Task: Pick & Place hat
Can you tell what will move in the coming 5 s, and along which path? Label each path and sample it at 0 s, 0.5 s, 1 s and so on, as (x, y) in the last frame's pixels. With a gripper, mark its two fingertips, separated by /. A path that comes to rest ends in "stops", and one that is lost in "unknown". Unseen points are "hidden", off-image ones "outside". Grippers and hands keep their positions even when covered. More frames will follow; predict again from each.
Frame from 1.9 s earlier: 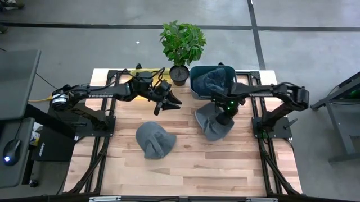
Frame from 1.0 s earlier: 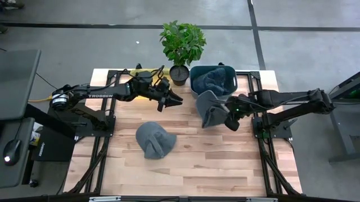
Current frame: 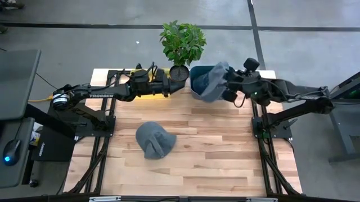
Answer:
gray baseball cap: (214, 82) (214, 75) (216, 71) (219, 65) (221, 63) (222, 63) (219, 65) (218, 68) (220, 75) (222, 88) (219, 94)
robot's left gripper: (184, 86)/(185, 83) (189, 87)/(188, 85) (200, 91)/(199, 88) (207, 89)/(206, 81) (210, 82)/(207, 74) (209, 77)/(205, 70) (208, 77)/(204, 69) (207, 75)/(204, 67) (207, 76)/(205, 68) (208, 78)/(206, 70) (210, 88)/(210, 83)
robot's right gripper: (227, 71)/(227, 71) (223, 60)/(224, 60) (224, 57)/(224, 57) (228, 50)/(228, 50) (228, 49)/(228, 49) (231, 47)/(231, 47) (230, 48)/(230, 48) (225, 57)/(225, 57) (225, 72)/(225, 72) (224, 92)/(224, 92) (222, 100)/(222, 100)

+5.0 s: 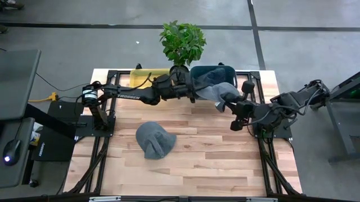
gray baseball cap: (219, 94) (220, 91) (220, 92) (220, 90) (217, 95) (200, 88) (171, 83) (147, 77) (142, 70) (144, 73) (147, 77)
robot's left gripper: (210, 88)/(210, 83) (210, 88)/(210, 88) (210, 88)/(210, 88) (209, 85)/(209, 85) (207, 90)/(207, 90) (194, 87)/(194, 87) (169, 84)/(169, 84) (144, 76)/(144, 76) (137, 69)/(137, 69) (137, 71)/(137, 71) (141, 76)/(141, 76)
robot's right gripper: (222, 100)/(222, 100) (223, 104)/(223, 102) (222, 115)/(223, 108) (233, 112)/(233, 102) (245, 100)/(246, 92) (248, 94)/(249, 86) (249, 89)/(251, 82) (249, 87)/(252, 80) (249, 86)/(252, 79) (249, 85)/(252, 79) (250, 81)/(254, 75)

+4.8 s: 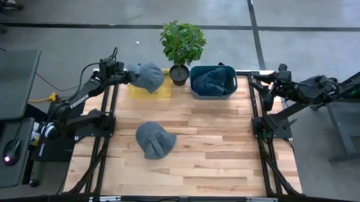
gray baseball cap: (146, 77) (149, 78) (151, 79) (154, 81) (154, 82) (155, 82) (152, 84) (150, 85) (151, 85) (153, 84) (154, 84)
yellow plastic tray: (150, 84) (150, 84) (150, 84) (150, 85) (151, 88) (151, 92) stops
robot's left gripper: (139, 74)/(139, 74) (144, 76)/(145, 76) (148, 79)/(148, 79) (149, 82)/(149, 81) (150, 82)/(150, 82) (148, 81)/(148, 81) (146, 83)/(146, 83) (144, 85)/(144, 85) (143, 84)/(144, 84) (143, 83)/(145, 80) (147, 87)/(150, 84)

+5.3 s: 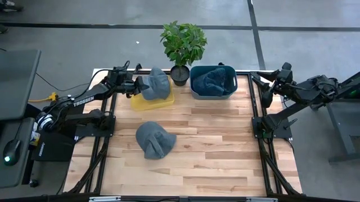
gray baseball cap: (155, 85) (157, 81) (152, 86) (150, 89) (153, 90) (157, 91) (158, 91) (157, 91) (156, 91) stops
robot's left gripper: (147, 89)/(149, 87) (150, 83)/(150, 83) (142, 86)/(142, 86) (140, 89)/(140, 89) (151, 88)/(151, 88) (151, 90)/(151, 90) (153, 89)/(154, 89) (145, 88)/(150, 87) (141, 84)/(144, 84) (144, 85)/(144, 85) (146, 87)/(146, 87)

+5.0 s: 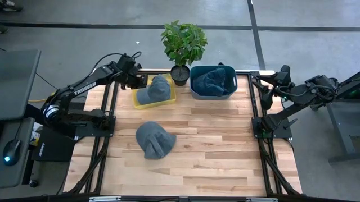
gray baseball cap: (155, 140) (155, 140) (155, 140) (155, 140) (155, 141) (156, 143) (158, 145) (163, 144) (167, 137) (164, 116) (153, 94)
robot's left gripper: (146, 87)/(146, 87) (144, 105)/(144, 105) (139, 121)/(139, 121) (140, 123)/(142, 124) (139, 122)/(145, 126) (143, 127)/(148, 131) (146, 132)/(148, 134) (150, 134)/(150, 134) (158, 127)/(158, 127) (151, 113)/(151, 113) (135, 92)/(135, 92)

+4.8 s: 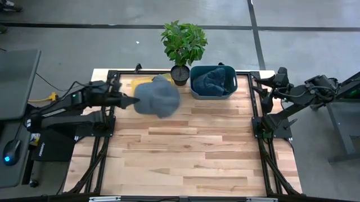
gray baseball cap: (157, 98) (147, 87) (147, 87) (151, 88) (153, 88) stops
robot's left gripper: (141, 100)/(141, 100) (132, 90)/(133, 90) (133, 90)/(133, 90) (139, 91)/(140, 91) (144, 90)/(144, 90) (150, 91)/(150, 91) (145, 91)/(145, 91) (141, 93)/(143, 92) (138, 92)/(147, 90) (142, 89)/(143, 89) (144, 90)/(144, 90)

